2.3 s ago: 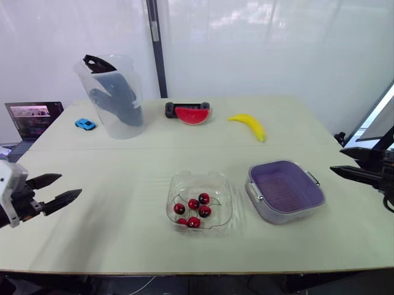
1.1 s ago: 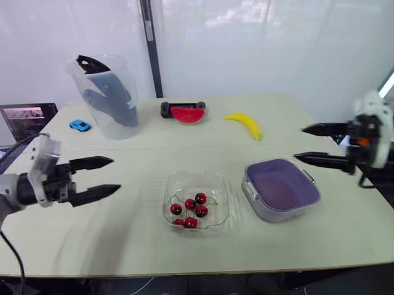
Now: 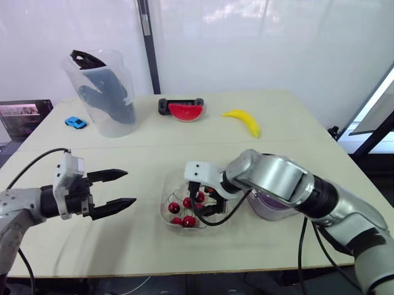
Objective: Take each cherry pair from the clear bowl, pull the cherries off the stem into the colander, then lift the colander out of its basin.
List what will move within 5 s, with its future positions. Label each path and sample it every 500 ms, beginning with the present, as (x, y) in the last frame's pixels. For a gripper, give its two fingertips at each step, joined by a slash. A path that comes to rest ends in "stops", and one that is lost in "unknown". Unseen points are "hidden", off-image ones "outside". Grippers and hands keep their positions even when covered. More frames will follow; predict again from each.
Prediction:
red cherry: (199, 210) (199, 209) (202, 204) (201, 191) (190, 156) (192, 153) (192, 152) (193, 153) (194, 152) (195, 150) (197, 148)
red cherry: (199, 197) (199, 197) (199, 195) (192, 186) (179, 150) (180, 151) stops
green forked cherry stem: (210, 200) (211, 200) (210, 195) (202, 178) (185, 137) stops
left gripper: (128, 173)/(137, 199) (129, 174)/(138, 200) (130, 172)/(139, 197) (132, 162)/(141, 186) (145, 127)/(158, 136) (172, 129)/(185, 141) (186, 131)/(195, 139) (189, 132)/(195, 135) stops
right gripper: (198, 194)/(194, 213) (200, 202)/(198, 218) (202, 198)/(200, 211) (200, 186)/(198, 196) (188, 151)/(184, 155) (189, 149)/(185, 154) (189, 148)/(186, 153) (190, 148)/(186, 153) (190, 150)/(192, 157) (191, 152)/(201, 164) (191, 154)/(209, 170)

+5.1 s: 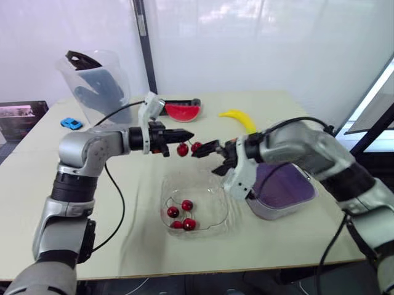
red cherry: (197, 148) (202, 149) (206, 151) (206, 151) (210, 151) (234, 150) (257, 148) (273, 175) (267, 174) (269, 175) (272, 177)
red cherry: (182, 150) (186, 152) (188, 154) (189, 154) (190, 154) (190, 154) (191, 154) (189, 158) (191, 149) (195, 151) (199, 153)
green forked cherry stem: (187, 138) (189, 140) (192, 141) (192, 141) (193, 141) (195, 142) (197, 142) (196, 145) (198, 136) (201, 138) (205, 140)
left gripper: (188, 132)/(195, 135) (191, 132)/(198, 135) (194, 133)/(200, 136) (195, 133)/(201, 136) (195, 133)/(202, 135) (196, 133)/(203, 136) (196, 133)/(203, 136) (195, 137)/(201, 140) (197, 128)/(203, 130) (201, 130)/(207, 132) (206, 132)/(212, 135)
right gripper: (191, 155)/(211, 171) (202, 147)/(206, 165) (210, 141)/(201, 159) (205, 144)/(197, 159) (209, 145)/(202, 156) (233, 144)/(226, 154) (257, 143)/(249, 153) (271, 168)/(267, 179) (257, 134)/(254, 159) (232, 138)/(225, 159) (207, 143)/(197, 159)

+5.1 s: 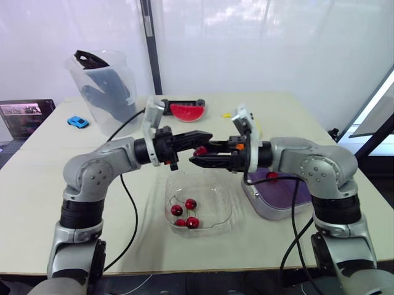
red cherry: (272, 177) (273, 178) (275, 179) (275, 179) (275, 183) (279, 197) (281, 205) (283, 208) (280, 208) (276, 206) (270, 203)
red cherry: (200, 153) (202, 154) (209, 161) (247, 165) (284, 168) (275, 172) (277, 173) (279, 173) (278, 173) (277, 173) (274, 172)
green forked cherry stem: (206, 140) (207, 141) (208, 142) (204, 143) (199, 146) (190, 152) (139, 173) (107, 214) (105, 213) (102, 214) (99, 215)
left gripper: (207, 133)/(213, 135) (207, 133)/(213, 135) (207, 132)/(213, 135) (202, 133)/(209, 136) (197, 136)/(203, 139) (189, 143)/(195, 145) (137, 164)/(143, 166) (104, 207)/(109, 207) (97, 189)/(108, 189) (111, 167)/(124, 176) (138, 163)/(147, 183)
right gripper: (200, 144)/(189, 159) (199, 147)/(191, 159) (203, 156)/(199, 165) (242, 160)/(238, 170) (282, 161)/(278, 176) (277, 162)/(274, 184) (239, 136)/(244, 161) (214, 139)/(216, 166) (217, 138)/(217, 164) (214, 153)/(211, 178) (198, 181)/(193, 203)

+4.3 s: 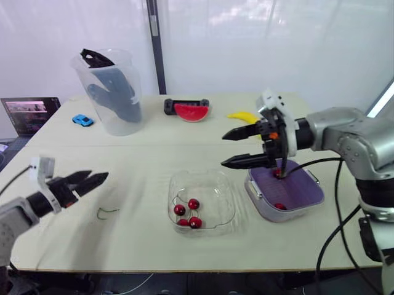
red cherry: (280, 208) (272, 204) (270, 202) (270, 202) (270, 202) (269, 201) (268, 200) (268, 199) stops
red cherry: (194, 204) (189, 205) (189, 205) (190, 204) (191, 202) (195, 175) (197, 151) (198, 130) (199, 121) (199, 123) (204, 135)
red cherry: (180, 210) (176, 211) (176, 211) (176, 211) (177, 211) (177, 185) (179, 161) (181, 140) (182, 131) (183, 132) (186, 141)
green forked cherry stem: (179, 199) (175, 200) (175, 200) (175, 200) (176, 198) (177, 169) (179, 146) (181, 126) (183, 118) (184, 120) (187, 130)
left gripper: (92, 171)/(109, 173) (131, 162)/(141, 179) (135, 167)/(145, 188) (137, 168)/(148, 189) (140, 168)/(151, 188) (147, 148)/(159, 162) (161, 129)/(172, 139) (177, 112)/(186, 119) (184, 109)/(190, 113) (185, 112)/(190, 115) (189, 121)/(195, 125)
right gripper: (222, 138)/(220, 164) (206, 170)/(201, 194) (190, 191)/(186, 207) (189, 196)/(185, 208) (190, 197)/(187, 208) (195, 169)/(191, 181) (196, 144)/(193, 157) (196, 122)/(195, 137) (197, 112)/(197, 128) (202, 113)/(197, 138) (214, 123)/(206, 149)

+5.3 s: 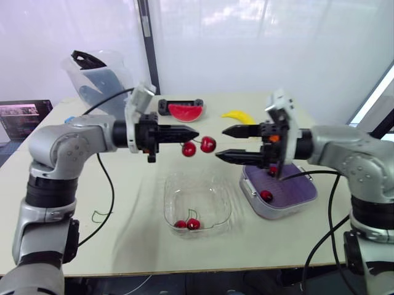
red cherry: (208, 144) (215, 147) (225, 152) (235, 156) (248, 162) (275, 173) (277, 176) (279, 180) (281, 182) stops
red cherry: (188, 149) (196, 154) (196, 153) (197, 153) (197, 153) (195, 154) (199, 151) (203, 148) (205, 147) (206, 146) (212, 150)
green forked cherry stem: (189, 138) (197, 141) (198, 142) (200, 142) (200, 143) (199, 143) (203, 140) (207, 137) (210, 135) stops
left gripper: (193, 130)/(199, 134) (201, 133)/(207, 138) (202, 133)/(208, 137) (202, 133)/(208, 137) (202, 134)/(208, 137) (200, 135)/(206, 138) (203, 132)/(210, 135) (207, 129)/(213, 132) (209, 127)/(215, 130) (209, 127)/(215, 130) (210, 129)/(216, 133)
right gripper: (222, 132)/(215, 154) (207, 141)/(203, 157) (216, 146)/(213, 160) (225, 152)/(223, 163) (239, 159)/(237, 167) (270, 170)/(268, 178) (243, 158)/(237, 173) (217, 146)/(207, 167) (199, 140)/(189, 161) (195, 144)/(190, 155) (201, 147)/(198, 157)

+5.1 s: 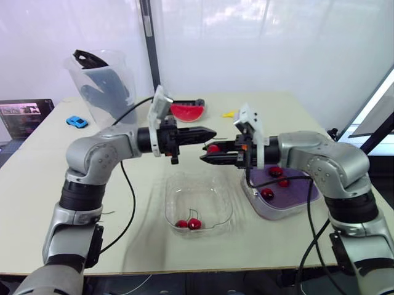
red cherry: (213, 151) (223, 161) (280, 144) (279, 176) (260, 184) (255, 184) stops
green forked cherry stem: (212, 138) (211, 135) (209, 135) (207, 136) (182, 144) (134, 179) (109, 203) (105, 205) stops
left gripper: (211, 130)/(217, 133) (209, 127)/(215, 130) (207, 126)/(213, 129) (206, 128)/(212, 131) (180, 137)/(186, 139) (133, 173)/(139, 174) (107, 199)/(114, 201) (108, 190)/(115, 201) (118, 168)/(124, 194) (140, 166)/(146, 193) (141, 170)/(148, 197)
right gripper: (203, 148)/(199, 157) (214, 159)/(211, 167) (271, 143)/(267, 152) (273, 172)/(268, 183) (249, 144)/(248, 169) (221, 135)/(225, 161) (215, 135)/(214, 158) (216, 143)/(215, 168) (217, 161)/(218, 191) (206, 179)/(201, 204) (195, 199)/(187, 221)

